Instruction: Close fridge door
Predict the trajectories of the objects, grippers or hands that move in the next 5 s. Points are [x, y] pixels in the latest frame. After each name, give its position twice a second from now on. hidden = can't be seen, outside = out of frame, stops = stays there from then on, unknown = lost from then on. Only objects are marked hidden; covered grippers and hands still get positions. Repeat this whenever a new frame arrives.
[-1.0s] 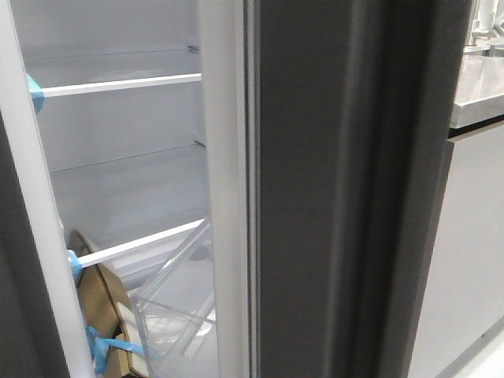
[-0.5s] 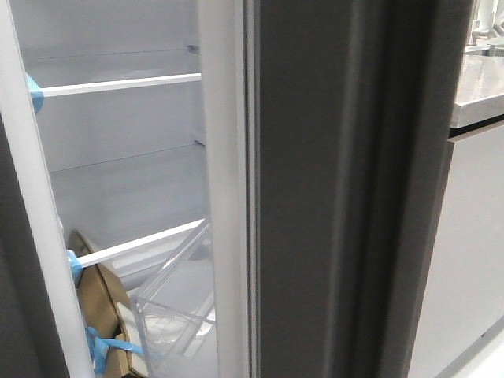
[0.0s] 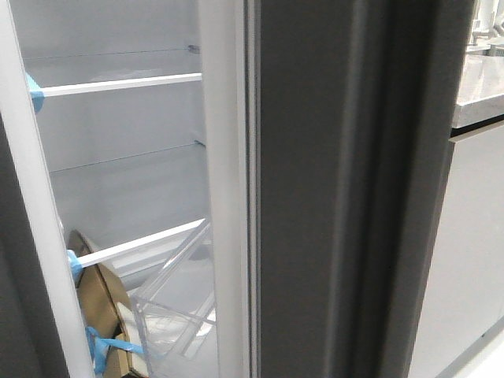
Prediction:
gray fridge door: [325, 184] [270, 182] [230, 180] [229, 180] stops

